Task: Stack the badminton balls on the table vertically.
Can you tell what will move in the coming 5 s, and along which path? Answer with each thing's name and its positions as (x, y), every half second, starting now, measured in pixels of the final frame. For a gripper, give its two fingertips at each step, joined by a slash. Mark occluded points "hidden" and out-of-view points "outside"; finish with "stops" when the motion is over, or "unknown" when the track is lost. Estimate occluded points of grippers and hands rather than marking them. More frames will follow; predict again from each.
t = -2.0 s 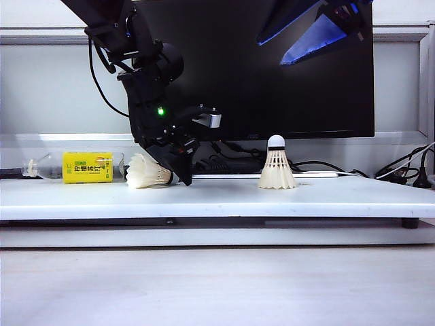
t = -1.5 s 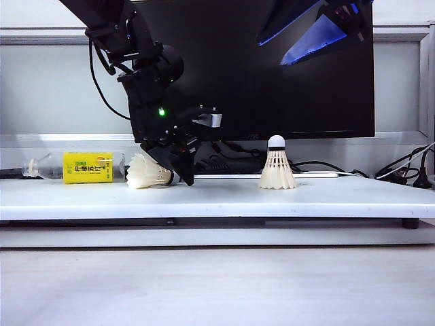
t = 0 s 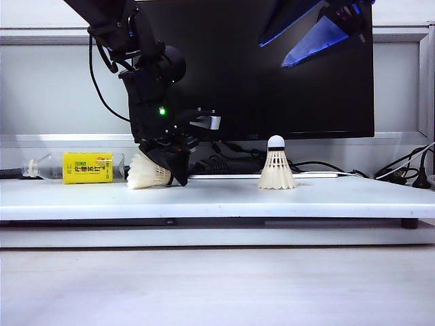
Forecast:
white feather shuttlecock: (151, 172) (149, 172) (157, 172) (192, 172) (223, 171) (223, 171) (222, 171) (224, 171) (234, 173) stops
robot's left gripper: (170, 183)/(182, 190) (170, 185)/(178, 190) (169, 183)/(179, 188) (202, 146)/(213, 143) (208, 152)/(243, 131) (192, 172)/(229, 150) (181, 186)/(215, 167) (203, 191)/(227, 175) (201, 192)/(226, 174) (199, 192)/(223, 175) (201, 193)/(222, 179)
robot's right gripper: (257, 40)/(280, 65) (257, 40)/(279, 65) (260, 41)/(283, 65) (333, 14)/(361, 18) (354, 26)/(383, 29) (356, 27)/(386, 31) (356, 27)/(385, 30) (354, 26)/(384, 30) (353, 26)/(383, 30) (354, 26)/(380, 30) (352, 23)/(377, 28)

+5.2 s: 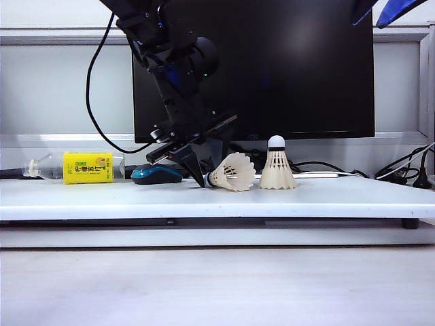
white feather shuttlecock: (232, 173) (232, 173) (236, 172) (243, 170) (233, 140) (235, 117) (259, 107) (276, 98) (282, 100) (279, 114) (278, 122)
robot's left gripper: (201, 193)/(220, 181) (202, 193)/(217, 184) (204, 192)/(216, 185) (219, 188)/(230, 180) (221, 151)/(233, 144) (213, 115)/(227, 111) (253, 98)/(267, 94) (258, 95)/(273, 92) (282, 67)/(296, 67) (280, 82)/(294, 84) (274, 98)/(289, 100)
robot's right gripper: (351, 22)/(377, 27) (351, 22)/(377, 27) (351, 22)/(377, 27) (351, 22)/(377, 27) (351, 22)/(377, 27) (374, 0)/(402, 2) outside outside (416, 2)/outside (423, 8)/outside (426, 11)/outside

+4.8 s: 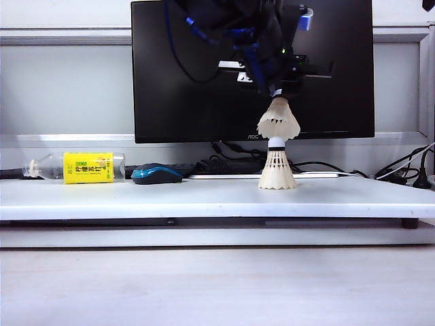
white feather shuttlecock: (279, 118) (276, 127) (277, 135) (278, 144) (276, 148) stops
robot's left gripper: (276, 93)/(291, 95) (273, 97)/(288, 99) (275, 105)/(289, 106) (274, 116)/(289, 118) (261, 121)/(284, 125) outside/(234, 2) outside outside outside outside outside
robot's right gripper: (426, 10)/outside (426, 11)/outside (430, 36)/outside (428, 36)/outside (429, 36)/outside outside outside outside outside outside outside

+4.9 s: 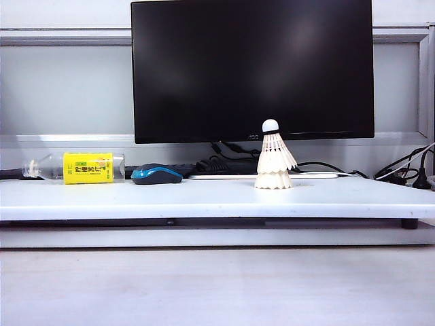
robot's left gripper: outside outside (39, 43)/(40, 42) (40, 81)/(41, 81) (37, 125)/(39, 125) (37, 126)/(38, 126) (36, 129)/(38, 129) (34, 127)/(36, 127) outside outside outside
robot's right gripper: outside (426, 31)/(426, 31) (418, 71)/(418, 71) (415, 118)/(415, 118) (418, 155)/(418, 155) (423, 177)/(423, 177) (423, 179)/(424, 179) (423, 179)/(424, 179) (424, 179)/(424, 179) outside outside

